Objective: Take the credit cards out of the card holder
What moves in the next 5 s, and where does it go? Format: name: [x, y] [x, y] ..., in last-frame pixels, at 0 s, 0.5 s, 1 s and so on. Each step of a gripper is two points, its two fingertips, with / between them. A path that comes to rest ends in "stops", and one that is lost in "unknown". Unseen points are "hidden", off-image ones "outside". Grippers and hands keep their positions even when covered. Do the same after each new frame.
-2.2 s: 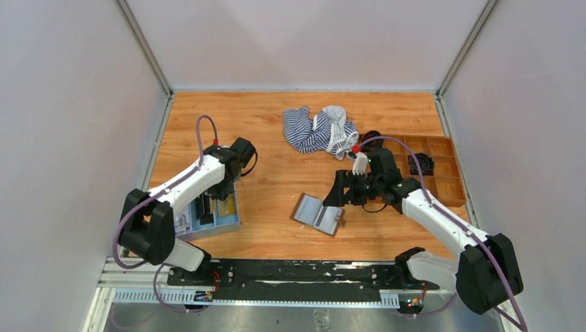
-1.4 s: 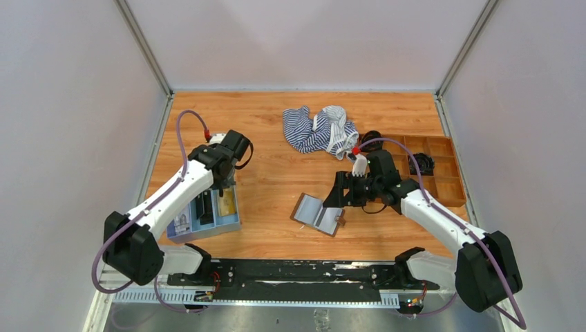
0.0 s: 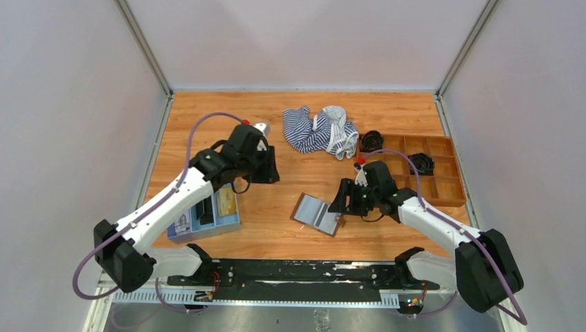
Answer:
robot's left gripper: [268, 177]/[279, 177] [312, 201]/[320, 200] [322, 208]/[330, 206] [320, 211]/[327, 210] [318, 213]/[324, 212] [313, 213]/[321, 212] [318, 215]/[323, 215] [317, 215]/[322, 214] [317, 212]/[318, 212] [316, 211]/[316, 211] [306, 207]/[306, 207]
robot's right gripper: [329, 210]/[342, 212] [329, 210]/[333, 211] [332, 213]/[336, 215] [331, 213]/[334, 214] [330, 213]/[333, 214] [329, 213]/[332, 214] stops

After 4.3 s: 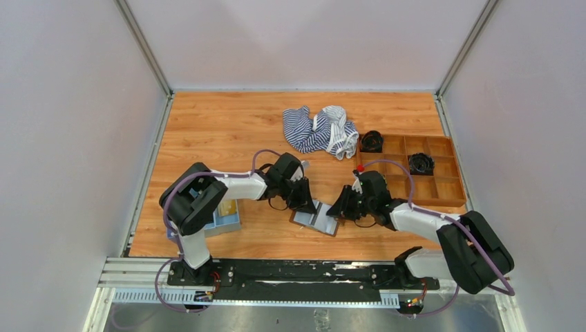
robot's left gripper: [315, 212]/[316, 212] [311, 208]/[311, 208] [298, 199]/[298, 199] [251, 179]/[251, 179] [183, 177]/[183, 177] [178, 181]/[178, 181] [183, 191]/[183, 191] [184, 197]/[184, 197] [183, 199]/[184, 199] [172, 197]/[184, 200] [182, 171]/[196, 169]

